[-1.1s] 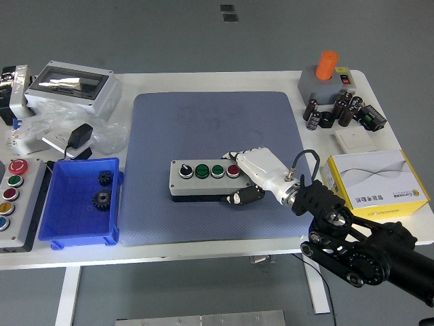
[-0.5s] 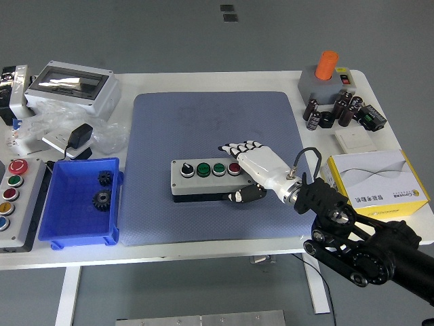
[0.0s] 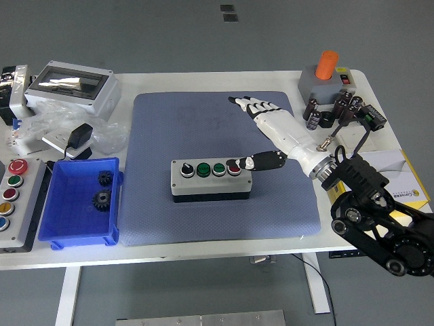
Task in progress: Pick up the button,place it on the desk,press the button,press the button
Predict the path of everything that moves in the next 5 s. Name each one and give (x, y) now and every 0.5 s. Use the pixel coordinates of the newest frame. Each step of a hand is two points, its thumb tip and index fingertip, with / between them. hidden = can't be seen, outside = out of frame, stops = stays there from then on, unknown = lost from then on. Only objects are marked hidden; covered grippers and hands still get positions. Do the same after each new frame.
grey four-button control box: (211, 179) (211, 179) (211, 179) (211, 179) (211, 179) (211, 179) (211, 179) (211, 179) (210, 180) (215, 163) (224, 134)
white five-fingered robot hand: (227, 163)/(229, 98) (232, 158)/(223, 111) (234, 163)/(218, 154) (229, 171)/(212, 164) (227, 171)/(210, 164) (224, 149)/(210, 139) (222, 176)/(211, 135) (223, 196)/(214, 138) (225, 200)/(220, 149) (231, 186)/(232, 144) (235, 160)/(245, 120)

